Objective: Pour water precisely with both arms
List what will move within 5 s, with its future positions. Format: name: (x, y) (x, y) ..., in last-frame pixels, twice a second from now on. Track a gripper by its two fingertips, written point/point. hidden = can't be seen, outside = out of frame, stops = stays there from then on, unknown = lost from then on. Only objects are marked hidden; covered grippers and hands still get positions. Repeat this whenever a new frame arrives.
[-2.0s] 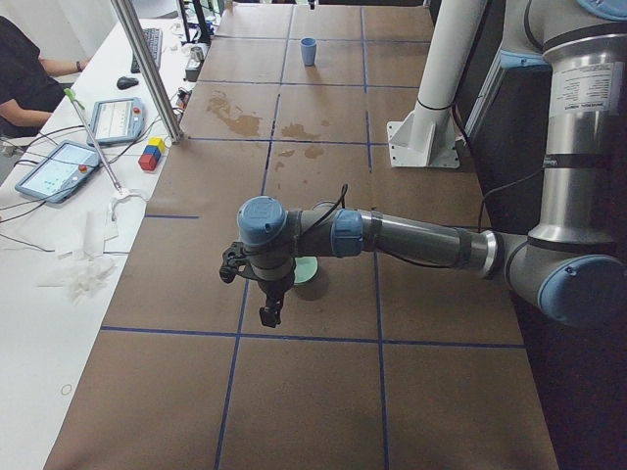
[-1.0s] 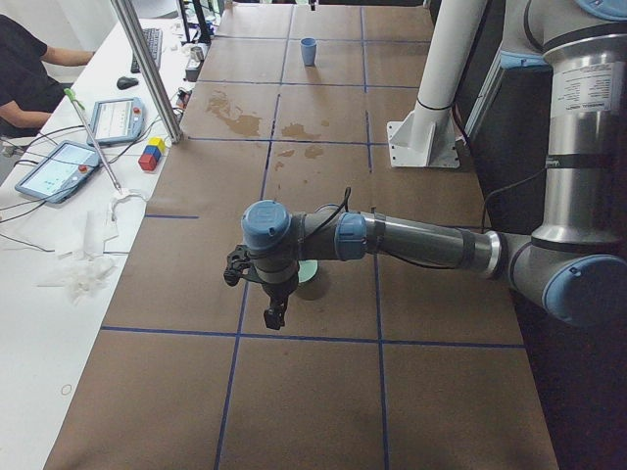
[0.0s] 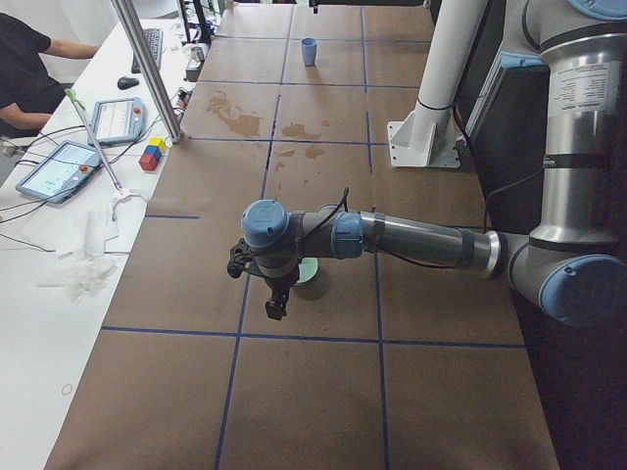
light green bowl: (302, 270) (302, 270) (302, 270) (302, 270) (302, 270) hidden hidden hidden (297, 139) stops
robot's left gripper: (283, 313)/(295, 280) (288, 293)/(297, 263) (294, 293)/(298, 265) (295, 298)/(299, 271) (296, 290)/(298, 279) (279, 241)/(279, 241) (289, 180)/(289, 179) (297, 152)/(297, 152) (295, 146)/(295, 146) (294, 145)/(295, 143) (287, 145)/(289, 128)

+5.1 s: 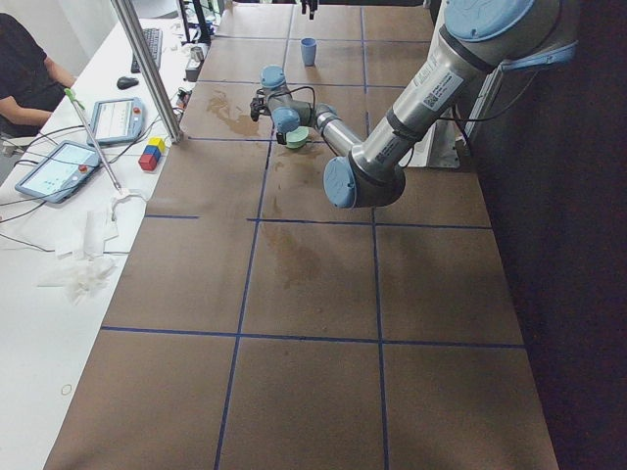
robot's right gripper: (313, 21)/(306, 16) (311, 33)/(304, 28) (312, 34)/(308, 28) (315, 37)/(313, 30) (316, 43)/(316, 35) (318, 46)/(319, 36) (315, 52)/(316, 42) (313, 56)/(314, 47) (311, 57)/(312, 48) (310, 55)/(311, 45) (304, 54)/(305, 44)

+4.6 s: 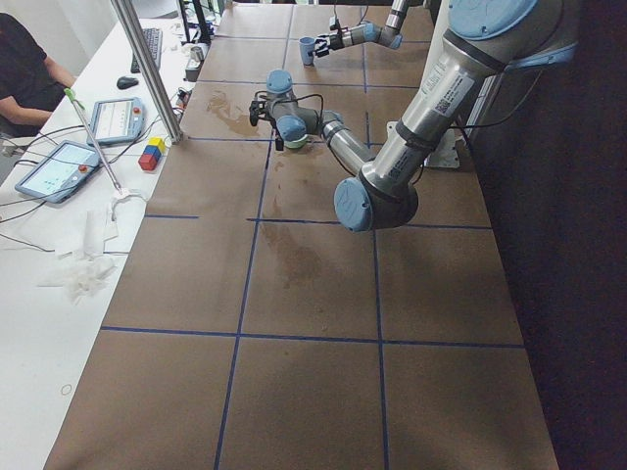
blue cup: (307, 51) (306, 51) (304, 51) (300, 52) (289, 56) (281, 70) (282, 76) (283, 81) (285, 87) (288, 90) (291, 94)
robot's right gripper: (309, 54)/(310, 44) (303, 54)/(305, 45) (301, 53)/(303, 44) (297, 53)/(299, 44) (285, 59)/(284, 48) (276, 75)/(274, 63) (282, 94)/(278, 78) (284, 98)/(278, 80) (284, 102)/(277, 84) (286, 107)/(278, 89) (288, 109)/(280, 92)

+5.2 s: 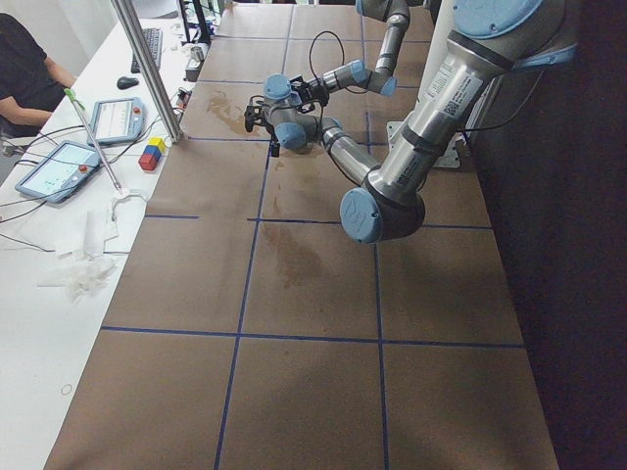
blue cup: (293, 96) (294, 96) (295, 94) (295, 90) (295, 75) (296, 60) (297, 44) (297, 36) (295, 39) stops
robot's right gripper: (289, 109)/(281, 93) (289, 108)/(281, 91) (291, 109)/(284, 90) (291, 101)/(285, 84) (293, 78)/(289, 65) (293, 62)/(291, 51) (294, 47)/(292, 37) (294, 38)/(293, 29) (290, 46)/(289, 37) stops

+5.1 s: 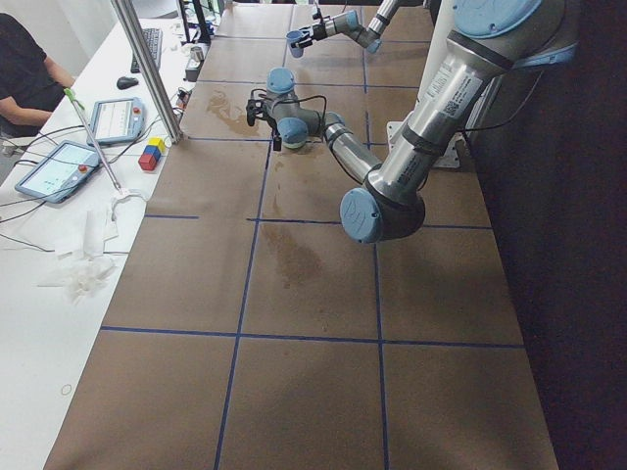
robot's left gripper: (277, 150)/(278, 129) (278, 151)/(279, 130) (279, 151)/(280, 129) (279, 153)/(280, 132) (279, 153)/(280, 132) (280, 152)/(281, 131) (280, 152)/(281, 131) (283, 150)/(283, 130) (293, 145)/(291, 127) (299, 148)/(297, 134) (297, 147)/(296, 141)
robot's right gripper: (292, 46)/(292, 38) (294, 47)/(293, 39) (296, 48)/(296, 41) (299, 49)/(298, 41) (305, 44)/(303, 36) (307, 37)/(305, 30) (304, 33)/(301, 26) (294, 22)/(292, 15) (286, 8)/outside outside outside

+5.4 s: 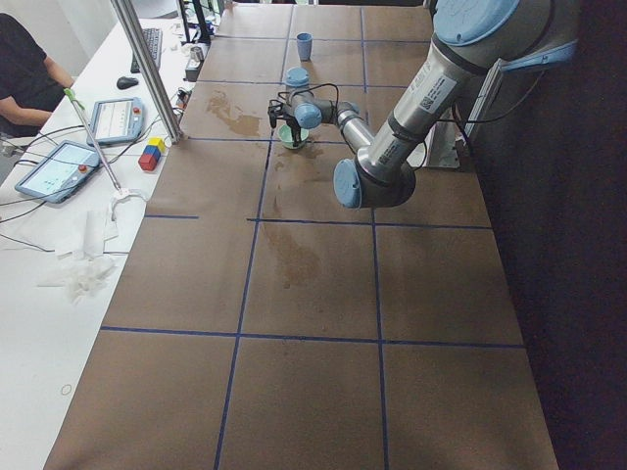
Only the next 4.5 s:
light green bowl: (294, 136) (286, 143) (281, 148) hidden hidden hidden hidden hidden hidden hidden
robot's left gripper: (296, 146)/(296, 146) (290, 150)/(290, 150) (282, 168)/(282, 168) (277, 202)/(277, 201) (278, 241)/(278, 240) (291, 267)/(291, 266) (295, 277)/(296, 276) (290, 287)/(292, 271) (269, 291)/(273, 261) (252, 319)/(262, 287)

